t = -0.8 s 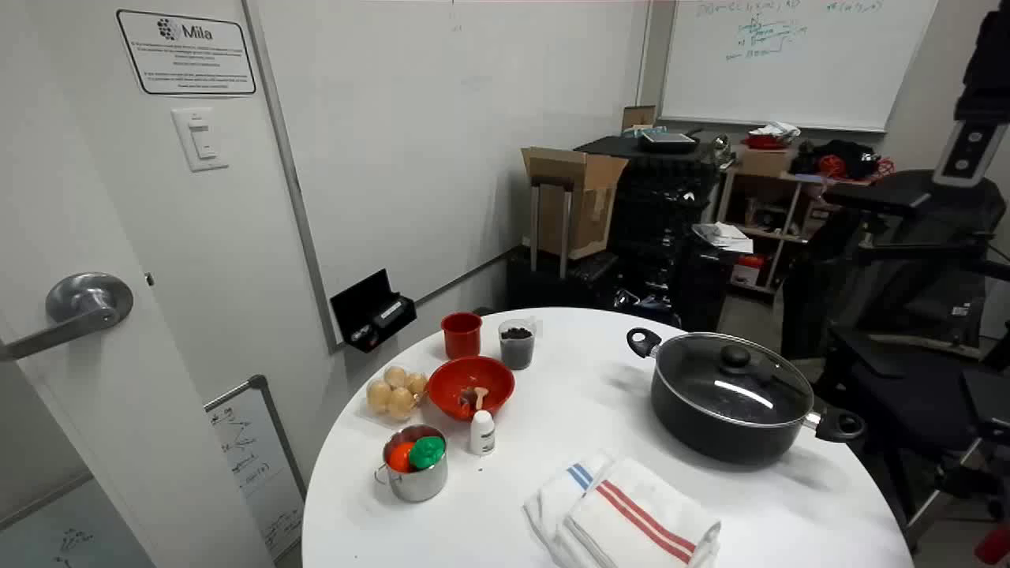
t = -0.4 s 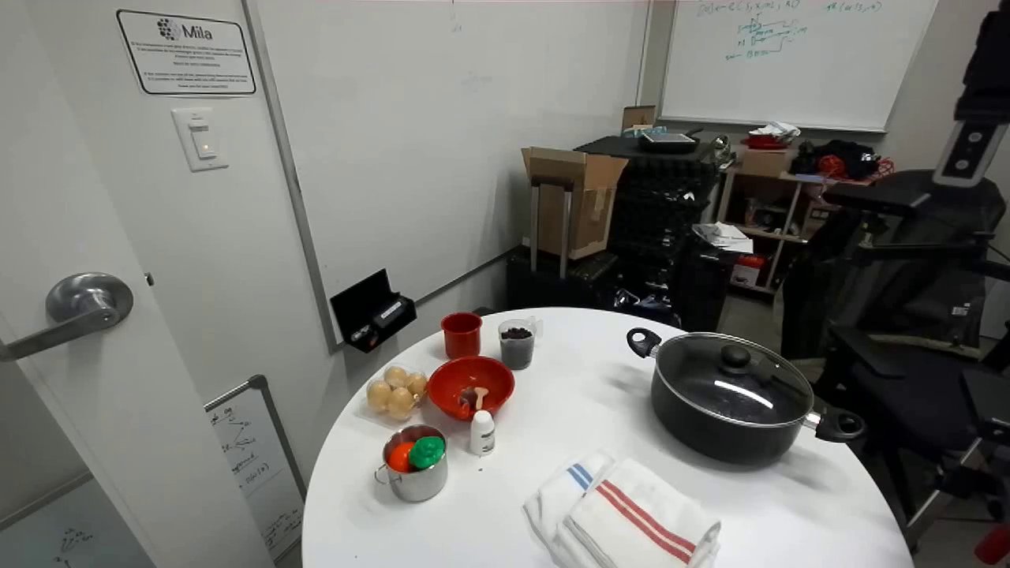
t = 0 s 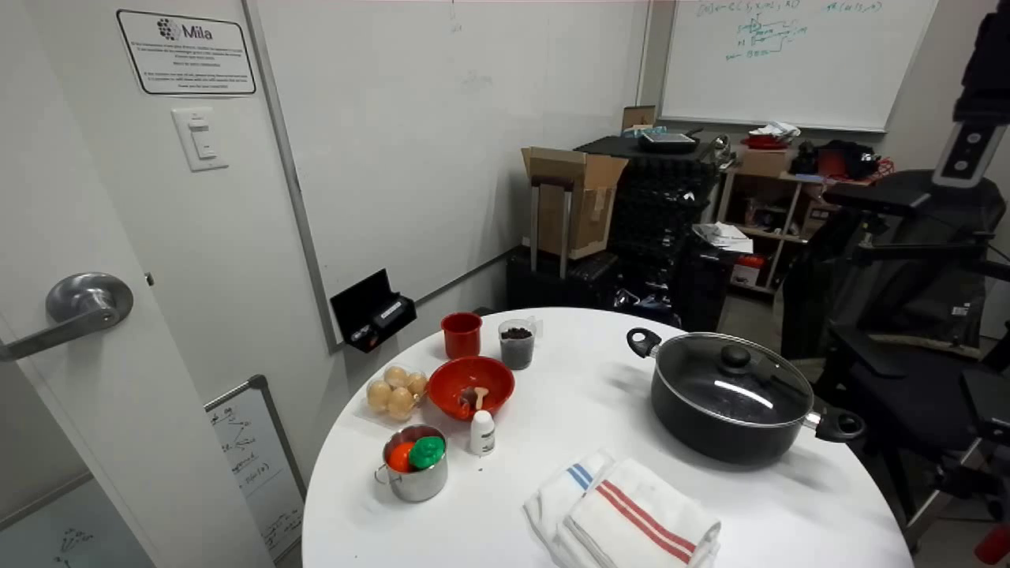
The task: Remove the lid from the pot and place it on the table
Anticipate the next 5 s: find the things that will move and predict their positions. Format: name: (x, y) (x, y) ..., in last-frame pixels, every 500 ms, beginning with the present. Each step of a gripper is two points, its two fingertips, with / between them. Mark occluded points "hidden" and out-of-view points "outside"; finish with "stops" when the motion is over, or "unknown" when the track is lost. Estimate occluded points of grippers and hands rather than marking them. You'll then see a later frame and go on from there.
gripper: (963, 152)/(943, 180) (934, 189)/(906, 216) (873, 245)/(834, 262) (826, 286)/(780, 297) (810, 315)/(760, 325) (802, 345)/(747, 351) (798, 355)/(740, 356) (783, 360)/(724, 357) (781, 366)/(722, 359) (778, 365)/(721, 357) (757, 365)/(726, 360)

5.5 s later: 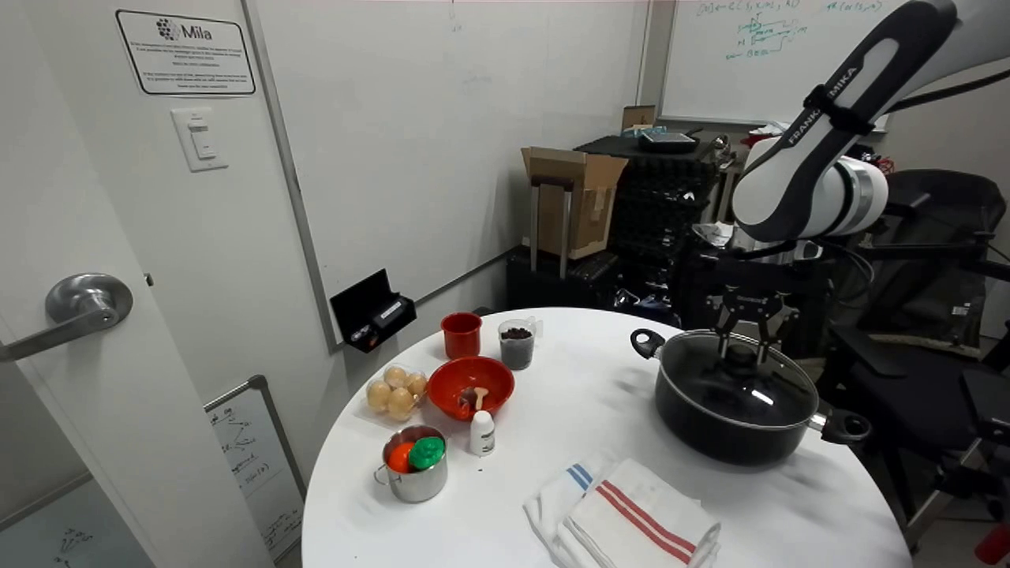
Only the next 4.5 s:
glass lid with black knob: (739, 379) (734, 368) (714, 365) (685, 379) (665, 417) (652, 465) (642, 495) (636, 500) stops
gripper: (756, 364)/(726, 358) (759, 354)/(728, 347) (735, 342)/(704, 340) (701, 348)/(670, 353) (680, 375)/(653, 391) (657, 422)/(636, 445) (647, 451)/(631, 477) (641, 457)/(627, 482) (643, 451)/(625, 486) (645, 441)/(621, 489)

